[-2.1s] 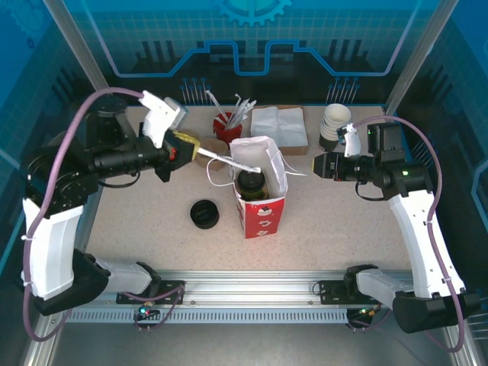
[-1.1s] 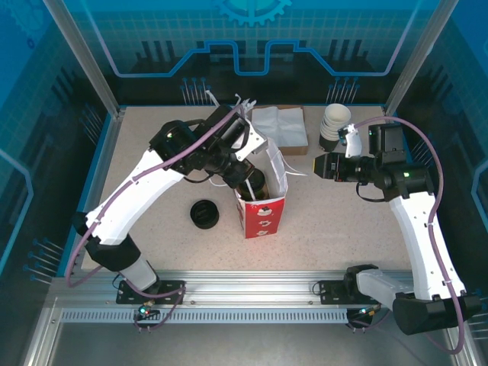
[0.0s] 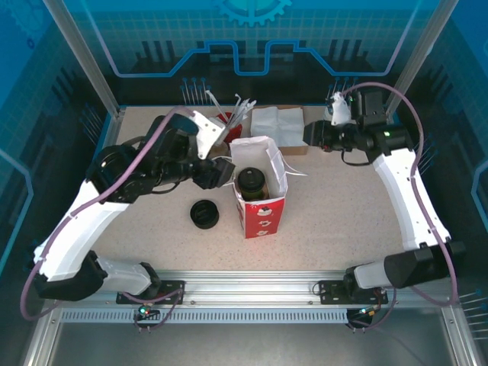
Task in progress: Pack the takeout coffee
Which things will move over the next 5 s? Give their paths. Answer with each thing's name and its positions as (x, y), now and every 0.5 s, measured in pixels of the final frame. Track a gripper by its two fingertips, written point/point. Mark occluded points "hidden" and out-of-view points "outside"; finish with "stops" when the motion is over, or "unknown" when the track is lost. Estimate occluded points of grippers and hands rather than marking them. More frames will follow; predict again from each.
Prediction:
white paper napkin: (278, 127) (278, 127) (278, 127) (278, 127) (278, 127) (278, 127) (279, 124) (280, 111) (281, 96) (268, 116) (259, 139)
robot's left gripper: (211, 151)/(231, 165) (165, 168)/(189, 172) (166, 172)/(191, 176) (167, 175)/(192, 178) (167, 177)/(192, 180) (166, 178)/(191, 181) (168, 179)/(193, 182) (167, 181)/(192, 184) (173, 184)/(198, 186) (196, 176)/(218, 178) (210, 171)/(230, 171)
robot's right gripper: (304, 136)/(315, 137) (288, 117)/(299, 118) (282, 115)/(294, 115) (273, 126)/(285, 126) (270, 128)/(284, 127) (271, 131)/(280, 130) (274, 130)/(277, 129) (279, 108)/(279, 108) (289, 84)/(289, 84) (278, 106)/(278, 106) (262, 131)/(262, 131)

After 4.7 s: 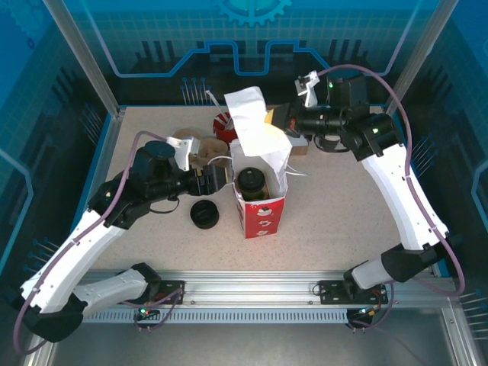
white paper napkin: (260, 130) (258, 145) (255, 160) (255, 173) (258, 179) stops
robot's left gripper: (206, 173)/(226, 173) (212, 171)/(232, 171) (216, 173)/(236, 173) (216, 173)/(236, 173) (216, 176)/(236, 176) (215, 176)/(235, 176) (213, 175)/(233, 175) (180, 163)/(208, 162) (135, 180)/(164, 171) (134, 193)/(161, 184) (144, 183)/(170, 178)
robot's right gripper: (267, 120)/(267, 120) (260, 137)/(260, 137) (258, 157)/(258, 157) (265, 174)/(265, 174) (266, 179)/(266, 179) (256, 168)/(266, 168) (259, 166)/(268, 166) (304, 149)/(321, 147) (339, 175)/(366, 180) (330, 176)/(357, 178) (322, 171)/(348, 170)

